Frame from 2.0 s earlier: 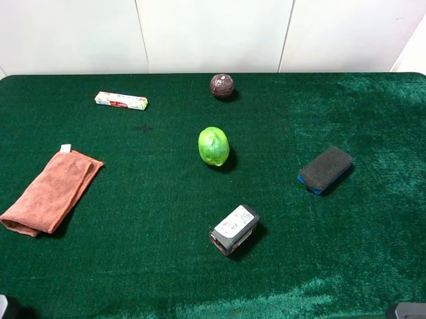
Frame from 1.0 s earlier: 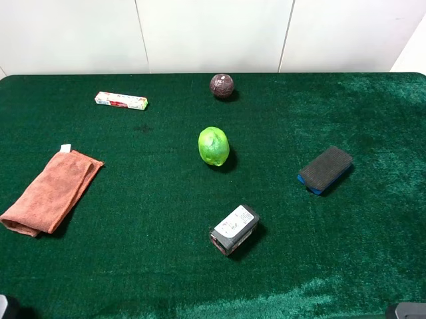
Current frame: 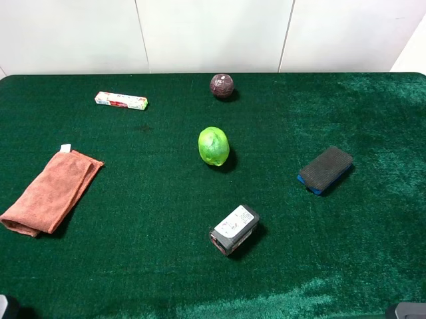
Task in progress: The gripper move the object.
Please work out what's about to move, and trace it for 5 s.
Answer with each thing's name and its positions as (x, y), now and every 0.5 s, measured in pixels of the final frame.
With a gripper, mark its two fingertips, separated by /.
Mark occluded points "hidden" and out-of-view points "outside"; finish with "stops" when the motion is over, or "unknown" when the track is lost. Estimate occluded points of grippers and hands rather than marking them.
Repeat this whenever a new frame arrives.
black robot gripper: outside outside (327, 101)/(383, 85) (256, 101)/(307, 80) (208, 108)/(257, 90) (188, 120)/(238, 109) (178, 134)/(228, 127) (180, 148)/(228, 141) (190, 159)/(233, 150) (203, 159)/(232, 149) (207, 158)/(235, 146)

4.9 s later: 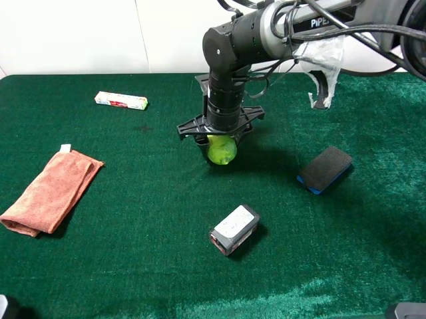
green lime: (221, 146) (223, 140) (228, 127) (244, 108) (279, 90) (310, 77) (352, 102) (378, 143) (381, 170) (379, 188) (375, 190)
black robot gripper: (208, 160)/(235, 148) (207, 152)/(236, 140) (209, 138)/(242, 128) (224, 120)/(260, 110) (256, 103)/(297, 94) (286, 91)/(329, 83) (325, 113)/(372, 108) (349, 149)/(397, 152) (354, 173)/(399, 180) (354, 189)/(397, 198) (349, 190)/(393, 199)

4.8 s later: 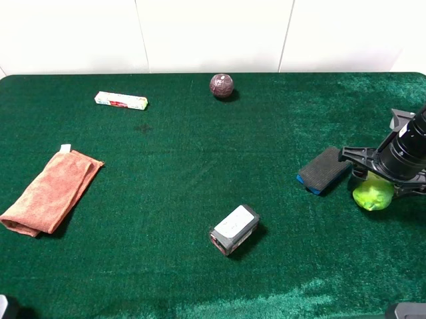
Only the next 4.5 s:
black robot gripper: (350, 190)/(391, 199) (348, 190)/(395, 200) (345, 190)/(399, 202) (359, 179)/(410, 191) (389, 159)/(425, 169) outside outside outside outside outside

